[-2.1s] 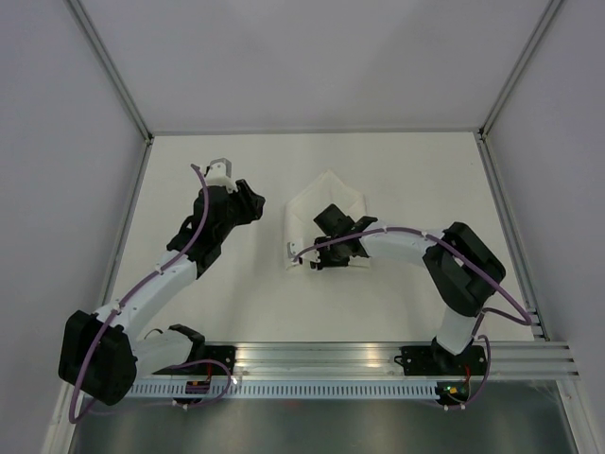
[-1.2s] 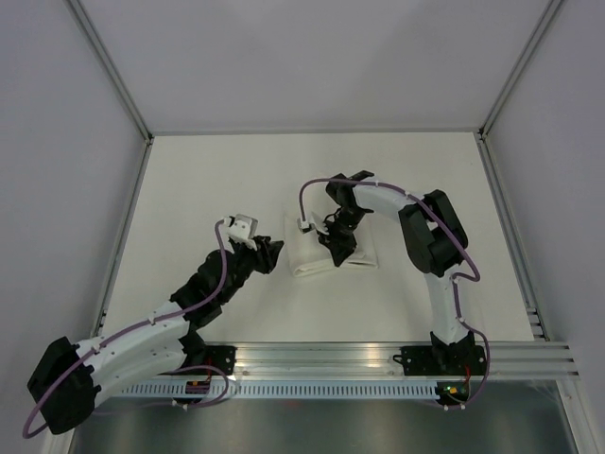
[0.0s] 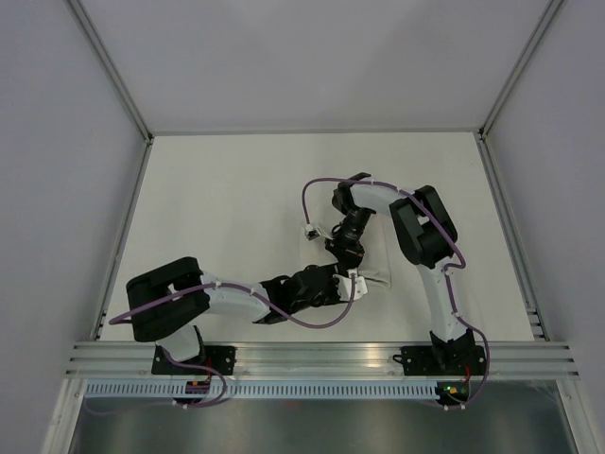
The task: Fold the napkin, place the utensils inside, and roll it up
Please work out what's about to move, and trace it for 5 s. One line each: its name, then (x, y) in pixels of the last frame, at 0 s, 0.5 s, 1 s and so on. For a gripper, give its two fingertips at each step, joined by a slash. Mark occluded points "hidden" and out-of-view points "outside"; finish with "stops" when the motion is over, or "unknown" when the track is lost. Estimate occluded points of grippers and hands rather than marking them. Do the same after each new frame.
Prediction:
robot's left gripper: (342, 269)/(347, 285) (340, 268)/(344, 285) (343, 266)/(346, 282) (347, 279)/(348, 280) (349, 279)/(349, 279) (347, 277)/(347, 277) (346, 275)/(346, 275) (341, 274)/(341, 274) stops
robot's right gripper: (347, 279)/(347, 278) (347, 279)/(347, 278) (350, 281)/(350, 280) (352, 281)/(352, 280) (353, 279)/(353, 276) (353, 264)/(354, 259) (371, 236)/(373, 229) (361, 265)/(362, 250) (350, 279)/(349, 262) (347, 274)/(346, 262) (344, 271)/(343, 267)

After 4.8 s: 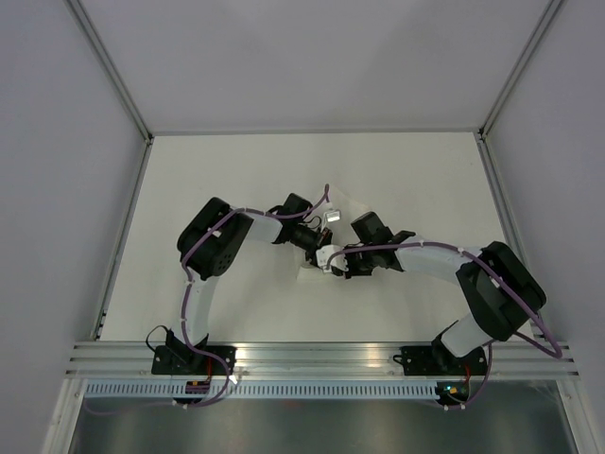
white cloth napkin: (341, 238) (338, 238) (338, 239) (340, 243) (344, 247) (347, 249) stops
robot's left gripper: (338, 272)/(338, 273) (326, 258)/(330, 262) (308, 232)/(314, 235) (308, 242)/(317, 250) (338, 270)/(343, 283) (347, 274)/(351, 290) (350, 281)/(351, 284) (354, 282)/(354, 282) (354, 281)/(354, 281) (351, 278)/(351, 278) (350, 276)/(350, 276)
robot's right gripper: (345, 272)/(344, 268) (343, 270)/(342, 267) (344, 269)/(343, 267) (349, 279)/(348, 277) (352, 284)/(352, 283) (353, 284)/(352, 283) (354, 285)/(353, 283) (357, 283)/(356, 279) (366, 239)/(367, 231) (395, 241)/(396, 230) (363, 274)/(364, 257)

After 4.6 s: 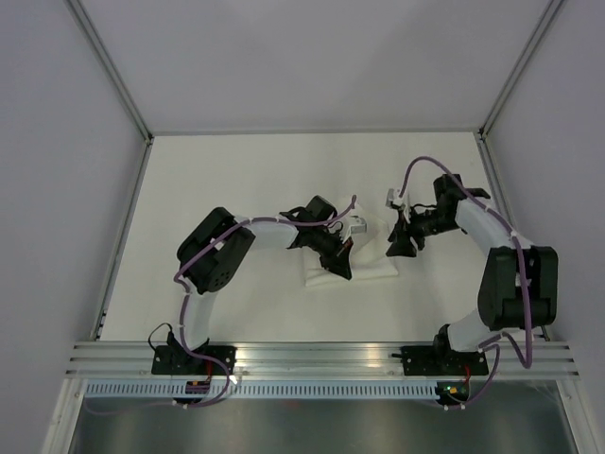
white cloth napkin: (351, 248) (351, 247) (351, 246) (351, 244) (352, 242) (356, 240) (359, 245) (360, 247) (361, 247) stops
robot's left gripper: (350, 278)/(350, 278) (351, 276)/(351, 276) (352, 275)/(352, 275) (346, 263)/(349, 265) (316, 230)/(321, 231) (323, 240)/(329, 245) (345, 260)/(352, 279) (357, 263)/(359, 280) (360, 273)/(360, 277) stops
robot's right gripper: (386, 253)/(388, 240) (358, 279)/(358, 262) (354, 277)/(354, 266) (353, 273)/(353, 267) (355, 269)/(355, 263) (358, 267)/(357, 264) (360, 275)/(359, 272) (360, 276)/(360, 274) (362, 276)/(362, 274) (368, 270)/(369, 262) (395, 241)/(398, 231)

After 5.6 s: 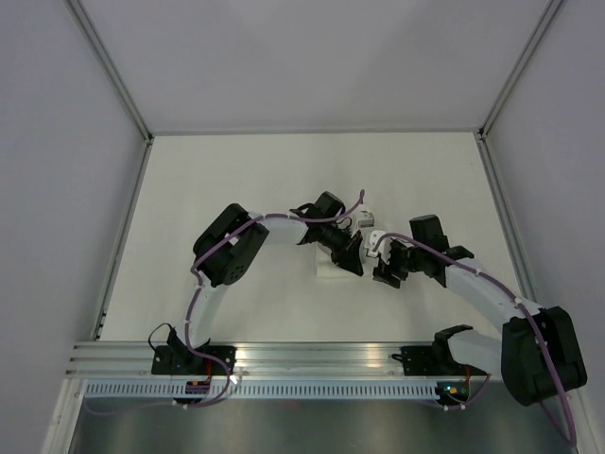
white cloth napkin: (363, 251) (362, 252) (359, 249) (356, 248) (356, 252) (358, 260) (360, 265) (361, 266) stops
robot's left gripper: (362, 274)/(362, 275) (361, 275)/(362, 276) (359, 273)/(361, 276) (335, 242)/(340, 245) (316, 235)/(324, 239) (350, 263)/(356, 276) (351, 273)/(356, 292) (358, 283)/(359, 287) (362, 282)/(363, 287) (362, 281)/(363, 286) (365, 277)/(367, 281)
robot's right gripper: (373, 277)/(377, 256) (365, 281)/(367, 263) (362, 274)/(363, 268) (357, 270)/(357, 264) (356, 270)/(355, 266) (361, 286)/(360, 284) (362, 288)/(361, 285) (362, 288)/(362, 286) (367, 288)/(366, 279) (390, 236)/(397, 223) (404, 249)/(412, 230)

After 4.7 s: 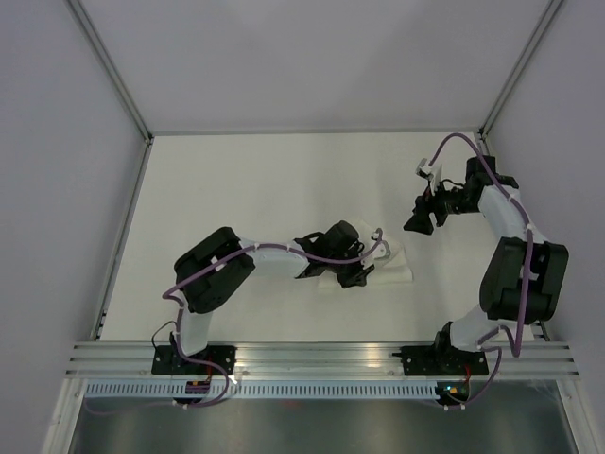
white cloth napkin: (366, 260) (365, 266) (362, 268) (362, 267) (361, 265) (358, 261) (357, 259) (354, 259) (353, 260) (356, 262) (357, 264)
robot's left gripper: (363, 279)/(364, 283) (365, 276)/(366, 278) (363, 276)/(364, 277) (363, 276)/(364, 277) (356, 269)/(362, 273) (329, 237)/(338, 242) (338, 250)/(349, 265) (348, 262)/(352, 281) (352, 267)/(353, 276) (353, 273)/(353, 274) (355, 272)/(355, 273)
robot's right gripper: (404, 227)/(412, 211) (397, 268)/(404, 246) (373, 282)/(376, 259) (364, 279)/(367, 265) (364, 275)/(365, 269) (361, 270)/(361, 265) (358, 269)/(358, 265) (356, 272)/(356, 269) (356, 275)/(356, 273) (358, 278)/(358, 270) (379, 238)/(380, 228)

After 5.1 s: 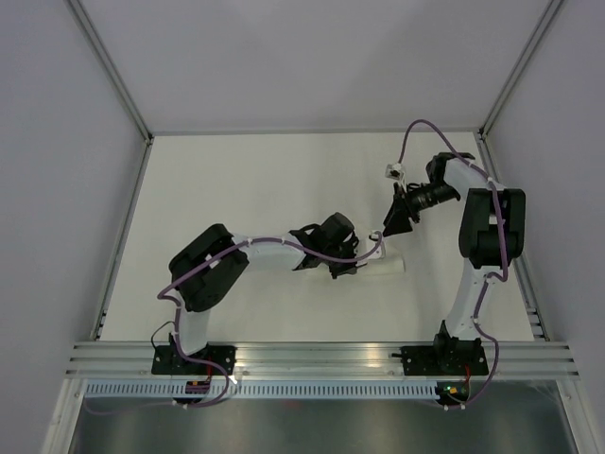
robot's left gripper: (355, 271)/(355, 272) (356, 268)/(357, 269) (357, 270)/(357, 271) (357, 273)/(358, 273) (353, 264)/(357, 268) (322, 214)/(330, 219) (337, 238)/(346, 249) (348, 260)/(354, 277) (353, 270)/(353, 271) (355, 269)/(355, 270) (356, 265)/(356, 266)
robot's right gripper: (383, 234)/(384, 224) (387, 249)/(393, 231) (368, 274)/(372, 253) (361, 275)/(363, 262) (359, 270)/(360, 263) (359, 266)/(359, 260) (356, 266)/(356, 261) (356, 271)/(355, 267) (356, 273)/(356, 269) (360, 273)/(360, 259) (393, 229)/(398, 217)

